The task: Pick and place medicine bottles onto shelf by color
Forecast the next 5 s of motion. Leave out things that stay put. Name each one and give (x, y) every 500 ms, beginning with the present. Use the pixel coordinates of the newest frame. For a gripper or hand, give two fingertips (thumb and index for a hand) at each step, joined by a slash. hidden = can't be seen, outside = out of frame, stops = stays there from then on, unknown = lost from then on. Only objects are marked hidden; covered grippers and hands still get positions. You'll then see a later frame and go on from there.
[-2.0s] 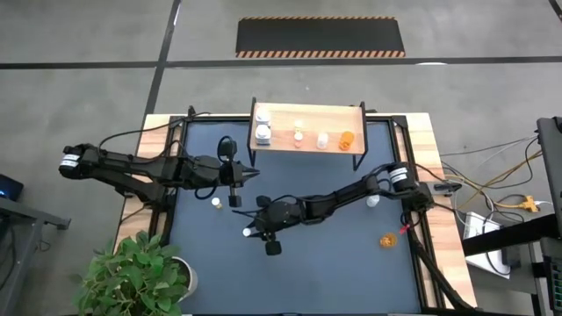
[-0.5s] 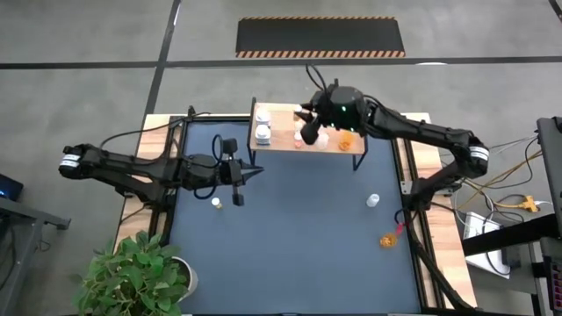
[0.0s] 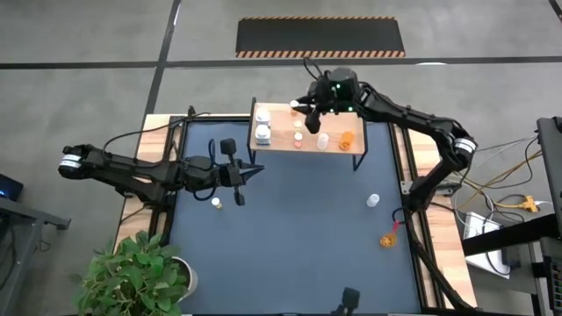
robot's right gripper: (294, 103)/(296, 98) (296, 106)/(296, 101) (298, 109)/(298, 104) (298, 111)/(298, 106) (298, 112)/(298, 107) (298, 112)/(298, 106) (297, 112)/(298, 104) (304, 105)/(305, 96) (318, 141)/(316, 133) (332, 193)/(330, 187) (365, 211)/(369, 205)

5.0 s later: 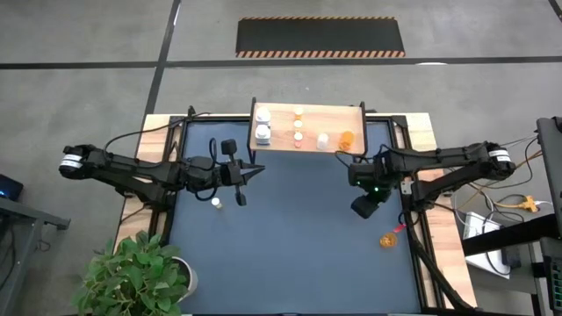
white medicine bottle: hidden hidden hidden hidden hidden (342, 206) (323, 187) hidden hidden hidden hidden
robot's right gripper: (365, 211)/(369, 205) (368, 202)/(377, 194) (366, 204)/(376, 196) (369, 204)/(374, 199) (368, 215)/(371, 210) (345, 210)/(347, 204) (322, 168)/(324, 160) (321, 118)/(325, 111) (326, 113)/(329, 107) (325, 114)/(328, 109) (322, 118)/(327, 110)

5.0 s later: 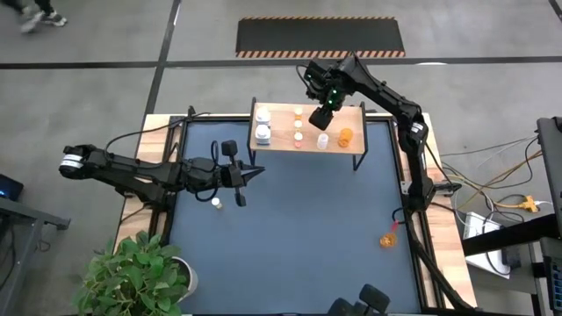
robot's right gripper: (322, 118)/(327, 110) (323, 110)/(327, 104) (323, 109)/(323, 109) (322, 112)/(322, 111) (322, 114)/(323, 114) (321, 119)/(321, 119) (321, 119)/(321, 119) (321, 119)/(321, 118) (324, 115)/(324, 115) (328, 110)/(329, 110) (329, 116)/(330, 115)

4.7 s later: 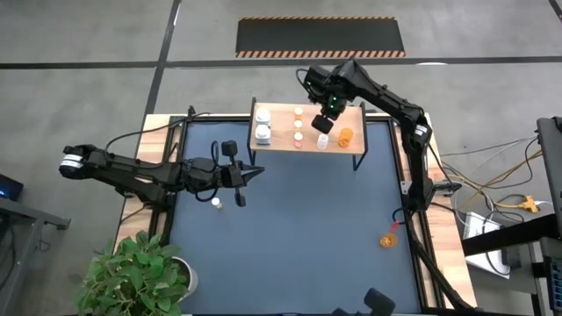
robot's right gripper: (330, 114)/(330, 113) (329, 116)/(329, 115) (328, 116)/(328, 116) (323, 130)/(324, 130) (326, 175)/(326, 175) (352, 236)/(352, 236) (379, 255)/(379, 255) (381, 246)/(387, 241) (379, 248)/(386, 242) (381, 249)/(385, 245) (380, 249)/(380, 249)

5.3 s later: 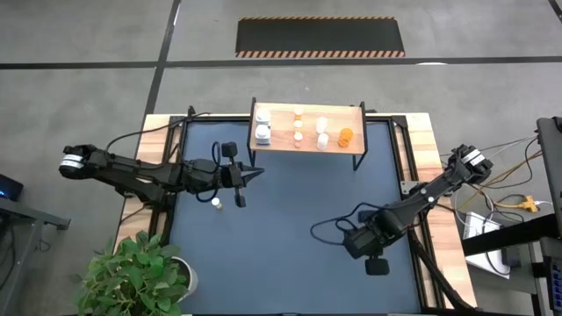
amber medicine bottle: hidden (320, 212) (330, 143) (343, 110) (343, 110) hidden hidden hidden hidden hidden hidden
hand on the right: outside outside outside outside outside outside outside (397, 310)/(399, 287) (397, 310)/(396, 282) (396, 311)/(399, 289) (397, 314)/(404, 302)
robot's right gripper: (366, 254)/(366, 254) (327, 220)/(327, 220) (339, 140)/(339, 140) (356, 109)/(356, 109) (352, 109)/(352, 109) (352, 113)/(352, 113) (350, 116)/(350, 116) stops

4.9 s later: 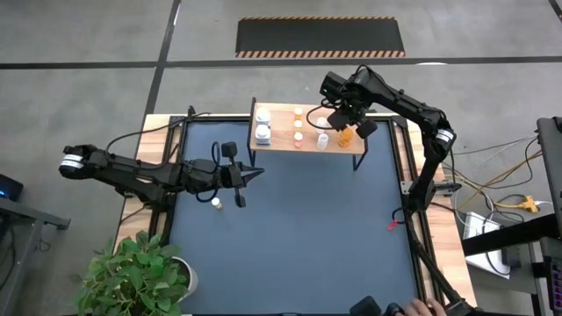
hand on the right: (398, 314)/(407, 306) (395, 311)/(395, 284) (395, 311)/(410, 308) (398, 312)/(415, 312) outside outside (417, 309)/(422, 296) (418, 311)/(423, 299) (420, 313)/(424, 303) (421, 314)/(426, 307) outside
robot's right gripper: (347, 119)/(347, 119) (347, 119)/(346, 119) (348, 121)/(345, 117) (349, 120)/(345, 115) (350, 119)/(347, 114) (340, 96)/(340, 95) (340, 96)/(340, 96) (342, 104)/(342, 104) (344, 109)/(344, 109) (347, 106)/(347, 106) (352, 113)/(352, 113)

